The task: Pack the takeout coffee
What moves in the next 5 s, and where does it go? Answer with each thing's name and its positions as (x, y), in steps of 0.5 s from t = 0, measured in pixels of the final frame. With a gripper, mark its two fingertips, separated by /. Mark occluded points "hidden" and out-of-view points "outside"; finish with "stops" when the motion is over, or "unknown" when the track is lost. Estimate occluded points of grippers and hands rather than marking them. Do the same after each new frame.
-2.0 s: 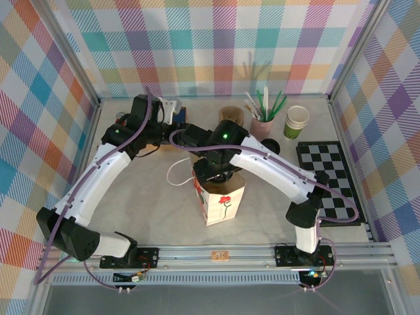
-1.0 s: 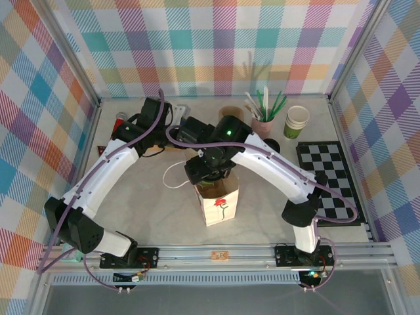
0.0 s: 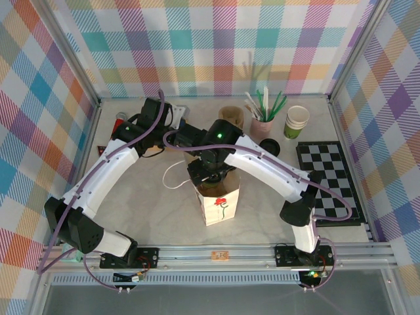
green coffee cup with black lid: (211, 180) (213, 183) (214, 186) (215, 188) (216, 189) (217, 190) (217, 190) (217, 190) hidden hidden hidden
robot's right gripper: (201, 178)/(223, 168) (202, 180)/(224, 170) (208, 185)/(229, 176) (212, 189)/(233, 180) (210, 189)/(231, 181) (209, 190)/(230, 182) (209, 191)/(230, 184) (208, 195)/(228, 187) stops

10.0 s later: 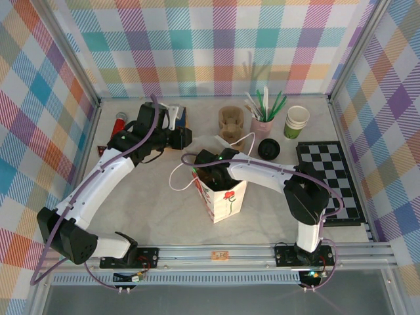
robot's right gripper: (213, 201)/(232, 195) (213, 201)/(232, 195) (214, 202)/(233, 196) (214, 201)/(233, 195) (213, 199)/(231, 193) (209, 199)/(232, 191) (209, 197)/(232, 189) (209, 192)/(232, 184) (210, 188)/(234, 179) (210, 182)/(234, 174) (208, 175)/(233, 166)

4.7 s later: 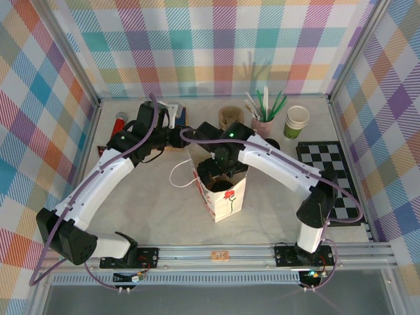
robot's left gripper: (183, 132)/(192, 133) (180, 128)/(194, 130) (177, 127)/(194, 128) (172, 124)/(193, 125) (169, 122)/(192, 124) (167, 132)/(190, 135) (171, 151)/(190, 152) (181, 152)/(194, 151) (187, 150)/(192, 150) (190, 142)/(193, 142) (192, 142)/(195, 142)
robot's right gripper: (209, 179)/(233, 170) (208, 174)/(234, 165) (206, 169)/(232, 159) (205, 166)/(232, 155) (206, 163)/(233, 152) (207, 143)/(234, 132) (215, 135)/(234, 129) (220, 144)/(230, 140) (224, 143)/(228, 141) (228, 144)/(229, 143) (235, 148)/(236, 148)

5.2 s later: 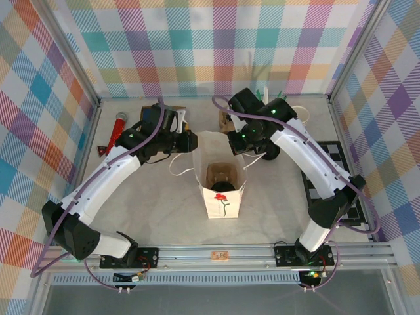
white paper bag with rose print: (220, 173) (223, 171) (225, 170) (226, 169) (230, 166) stops
green coffee cup with black lid: (222, 189) (224, 188) (226, 186) (227, 184) (229, 182) stops
brown pulp cup carrier: (222, 179) (222, 179) (225, 177) (226, 175) (227, 173) stops
robot's left gripper: (194, 142)/(197, 142) (197, 140)/(200, 140) (200, 138)/(203, 138) (201, 137)/(204, 137) (200, 133)/(208, 133) (196, 132)/(208, 132) (185, 123)/(201, 123) (161, 130)/(176, 126) (153, 146)/(164, 137) (154, 160)/(165, 153) (154, 164)/(165, 157)
robot's right gripper: (236, 148)/(237, 148) (242, 146)/(242, 146) (245, 145)/(246, 145) (250, 143)/(251, 142) (251, 139)/(252, 139) (246, 137)/(255, 135) (240, 133)/(264, 128) (258, 121)/(286, 115) (284, 118)/(308, 122) (274, 118)/(286, 121) (261, 114)/(272, 116)

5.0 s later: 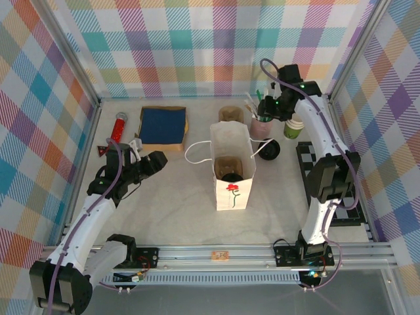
robot's right gripper: (261, 114)/(272, 116) (259, 116)/(268, 117) (260, 118)/(267, 118) (264, 117)/(267, 117) (264, 120)/(270, 120) (265, 122)/(268, 122) (269, 120)/(270, 120) (273, 115)/(275, 115) (272, 113)/(273, 112) (274, 113)/(274, 113) (278, 110)/(278, 110)

